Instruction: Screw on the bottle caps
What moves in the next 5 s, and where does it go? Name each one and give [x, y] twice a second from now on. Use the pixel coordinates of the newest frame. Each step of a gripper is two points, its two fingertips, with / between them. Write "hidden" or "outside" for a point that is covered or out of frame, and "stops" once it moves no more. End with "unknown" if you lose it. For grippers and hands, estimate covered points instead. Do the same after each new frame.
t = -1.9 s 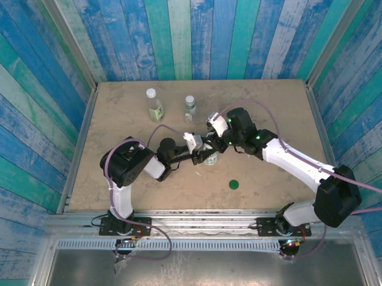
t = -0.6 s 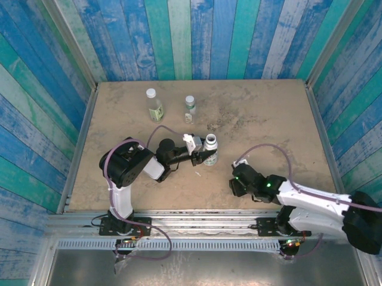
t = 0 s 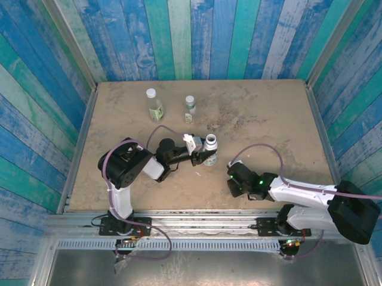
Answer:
robot's right gripper: [229, 184]/[238, 181] [229, 184]/[238, 180] [231, 186]/[239, 182] [228, 170]/[236, 167] [212, 148]/[220, 142] [208, 144]/[216, 138] [208, 144]/[215, 138] [206, 149]/[216, 139] [209, 139]/[219, 132] [210, 139]/[215, 136] [215, 141]/[217, 140]

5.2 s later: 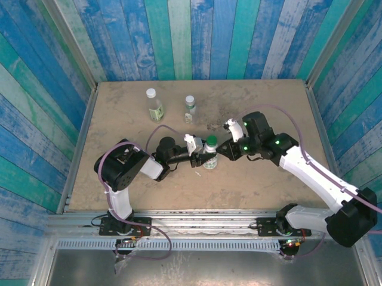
white labeled bottle: [210, 154] [210, 154] [210, 154] [210, 154] [209, 155] [207, 157] [205, 168] [205, 170] [205, 163] [204, 155] [203, 149]
green bottle cap: [211, 140] [211, 140] [211, 140] [210, 141] [208, 144] [208, 145] [208, 154] [207, 156] [207, 149] [208, 140] [209, 134]
robot's left gripper: [212, 144]/[215, 155] [212, 144]/[215, 154] [211, 143]/[215, 154] [211, 143]/[215, 154] [211, 145]/[214, 156] [208, 147]/[211, 158] [210, 159]/[210, 170] [210, 160]/[209, 172] [210, 157]/[210, 170] [204, 137]/[209, 148] [205, 137]/[210, 149]
robot's right gripper: [217, 150]/[219, 149] [213, 136]/[218, 133] [214, 148]/[216, 147] [210, 136]/[214, 133] [212, 148]/[214, 147] [216, 158]/[224, 145] [212, 163]/[212, 148] [205, 163]/[203, 149] [205, 160]/[204, 150] [205, 135]/[212, 130] [207, 135]/[219, 125]

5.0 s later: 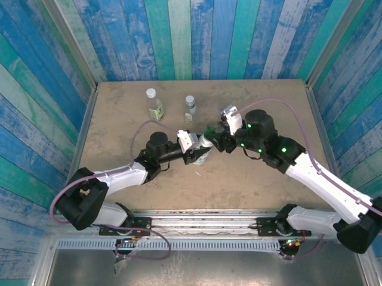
white labeled bottle: [203, 149] [206, 159] [206, 162] [206, 162] [205, 159] [204, 151] [203, 147] [205, 157] [205, 157] [204, 149] [201, 144]
green bottle cap: [209, 134] [213, 145] [213, 149] [212, 148] [212, 145] [212, 135] [213, 131] [214, 143] [214, 143] [211, 133] [208, 127]
robot's left gripper: [205, 138]/[210, 149] [211, 149]/[212, 162] [211, 151]/[211, 164] [211, 148]/[212, 167] [212, 149]/[212, 165] [208, 137]/[213, 149] [207, 134]/[212, 145] [213, 148]/[214, 160] [213, 149]/[214, 162] [208, 138]/[213, 149] [198, 126]/[205, 135]
robot's right gripper: [207, 135]/[219, 125] [212, 151]/[216, 134] [209, 154]/[211, 143] [210, 152]/[211, 143] [209, 151]/[210, 142] [209, 134]/[214, 129] [212, 131]/[223, 124] [211, 146]/[216, 132] [209, 149]/[211, 141] [206, 135]/[212, 129] [208, 134]/[222, 123]

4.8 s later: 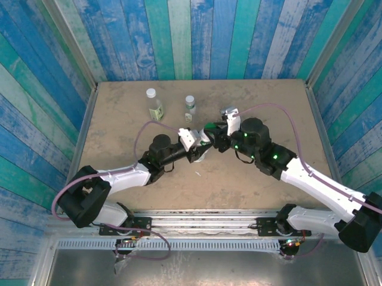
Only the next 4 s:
white labeled bottle: [202, 145] [200, 142] [199, 141] [208, 140] [218, 132] [219, 135] stops
green bottle cap: [210, 129] [205, 125] [202, 124] [213, 123] [218, 116] [219, 120] [220, 120] stops
robot's left gripper: [205, 133]/[211, 144] [200, 126]/[207, 137] [203, 130]/[208, 141] [196, 131]/[207, 149] [180, 141]/[193, 157] [176, 139]/[191, 153] [161, 131]/[180, 141] [119, 129]/[140, 127] [117, 133]/[137, 130]
robot's right gripper: [205, 130]/[214, 125] [206, 135]/[221, 122] [196, 128]/[203, 121] [206, 125]/[213, 120] [213, 117]/[221, 114] [213, 122]/[223, 117] [228, 111]/[248, 104] [269, 135]/[292, 136] [264, 132]/[285, 132]

